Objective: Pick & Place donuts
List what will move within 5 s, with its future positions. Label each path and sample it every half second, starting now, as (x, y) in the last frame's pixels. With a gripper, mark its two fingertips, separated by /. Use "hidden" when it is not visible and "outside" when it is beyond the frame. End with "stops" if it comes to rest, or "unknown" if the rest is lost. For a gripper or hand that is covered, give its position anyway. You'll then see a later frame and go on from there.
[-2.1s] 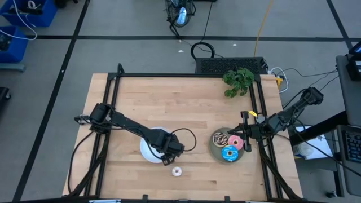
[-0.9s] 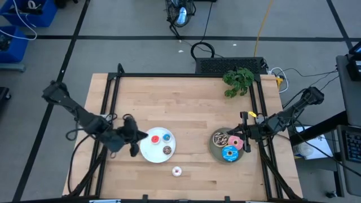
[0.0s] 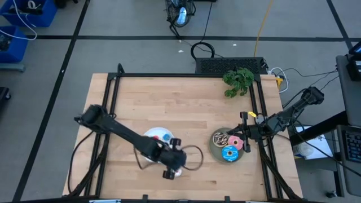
robot's left gripper: (183, 159)/(182, 162) (185, 162)/(183, 175) (182, 164)/(178, 179) (181, 165)/(177, 178) (181, 164)/(177, 178) (179, 167)/(175, 176) (176, 165)/(174, 170) (162, 153)/(162, 158) (158, 151)/(158, 156) (157, 150)/(157, 158) (157, 148)/(158, 159)

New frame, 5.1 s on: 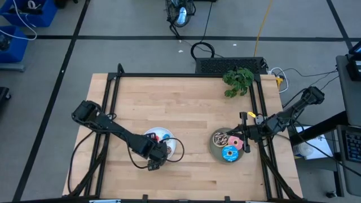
robot's left gripper: (157, 147)/(158, 159) (172, 141)/(172, 147) (150, 107)/(150, 107) (144, 113)/(144, 113) (139, 114)/(139, 114) (141, 113)/(141, 113) (143, 118)/(143, 118) stops
robot's right gripper: (226, 133)/(226, 133) (226, 133)/(226, 133) (226, 133)/(226, 133) (228, 131)/(228, 131) (231, 123)/(231, 123) (230, 118)/(230, 118) (227, 116)/(227, 116) stops

